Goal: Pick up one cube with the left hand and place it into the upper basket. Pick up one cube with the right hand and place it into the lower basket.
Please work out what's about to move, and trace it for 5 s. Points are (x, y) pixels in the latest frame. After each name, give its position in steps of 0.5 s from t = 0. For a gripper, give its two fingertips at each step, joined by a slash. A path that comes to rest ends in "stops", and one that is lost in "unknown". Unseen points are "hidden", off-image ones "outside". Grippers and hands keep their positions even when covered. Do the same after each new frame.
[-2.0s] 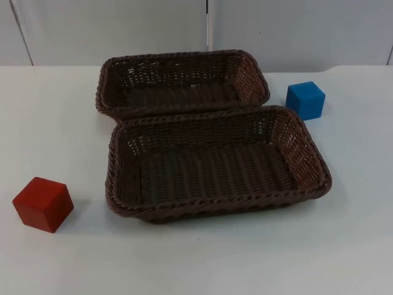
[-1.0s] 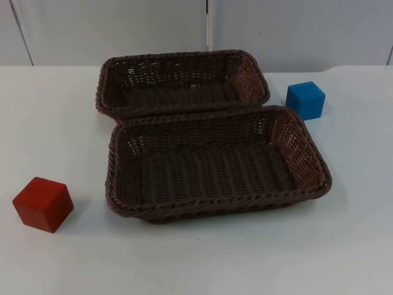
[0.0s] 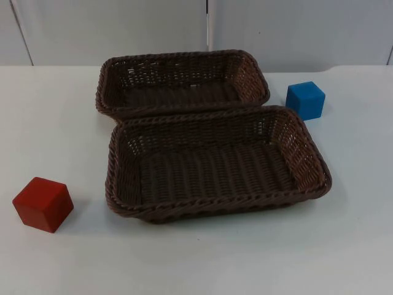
red cube: (43, 205) (43, 205) (43, 205) (43, 205) (43, 205) (43, 205) (43, 205) (43, 205) (43, 205) (45, 205) (46, 147)
left gripper: outside outside outside outside (36, 107)/(0, 98) (63, 126)/(0, 118) (71, 159)/(6, 151) (77, 192)/(10, 184) (77, 218)/(15, 210) (65, 219)/(21, 212) (69, 162)/(22, 156)

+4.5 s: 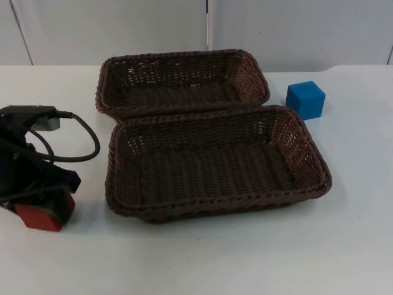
red cube: (45, 205) (46, 147) (52, 104) (60, 96) (83, 71) (100, 39) (127, 58) (166, 57) (171, 80) (173, 93) (180, 94)
left gripper: (65, 219)/(21, 212) (69, 162)/(22, 156) (77, 118)/(28, 114) (87, 109)/(37, 108) (108, 84)/(60, 82) (124, 50)/(77, 49) (146, 69)/(107, 66) (180, 66)/(149, 59) (184, 90)/(154, 82) (184, 102)/(155, 95) (196, 101)/(145, 93)

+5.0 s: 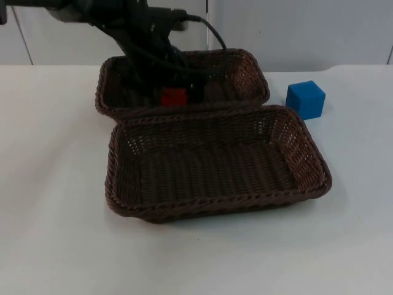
left gripper: (196, 101)/(145, 93) (201, 23)/(140, 19) outside (151, 9)/(75, 4) (126, 11)/(54, 8) (84, 16)/(20, 14) (59, 18)/(0, 17) outside outside outside outside

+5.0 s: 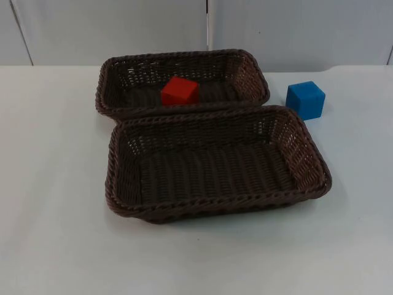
blue cube: (305, 100) (305, 100) (305, 100) (305, 100) (305, 100) (305, 100) (305, 100) (306, 100) (313, 91) (337, 51) (357, 28)
right gripper: outside outside outside outside outside (303, 98)/(359, 90) (296, 103)/(350, 95) (293, 104)/(336, 100) (302, 90)/(330, 90) (326, 48)/(355, 46) (344, 25)/(375, 22)

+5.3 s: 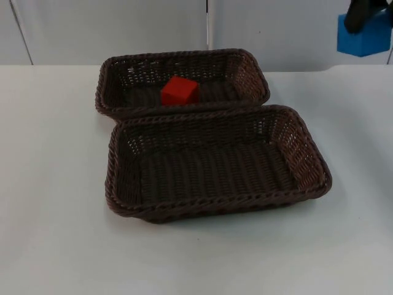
blue cube: (364, 31) (289, 44) (227, 74) (223, 113) (223, 119) (224, 132) (226, 163) stops
right gripper: (351, 28)/(382, 23) (276, 42)/(308, 34) (214, 74)/(245, 62) (211, 116)/(239, 103) (209, 123)/(236, 109) (209, 136)/(237, 122) (212, 169)/(241, 152) (212, 148)/(247, 122) (222, 101)/(260, 73) (240, 49)/(278, 23) (264, 31)/(301, 5)

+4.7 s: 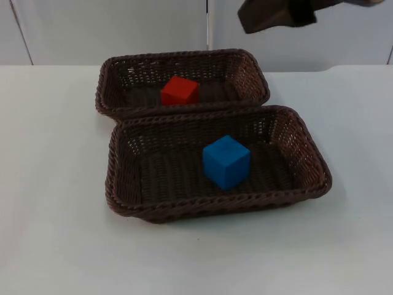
right gripper: (247, 28)/(286, 3) (275, 33)/(310, 7) (296, 33)/(330, 8) (305, 26)/(341, 3) (330, 25)/(361, 2) (382, 37)/(392, 9) outside outside outside outside outside

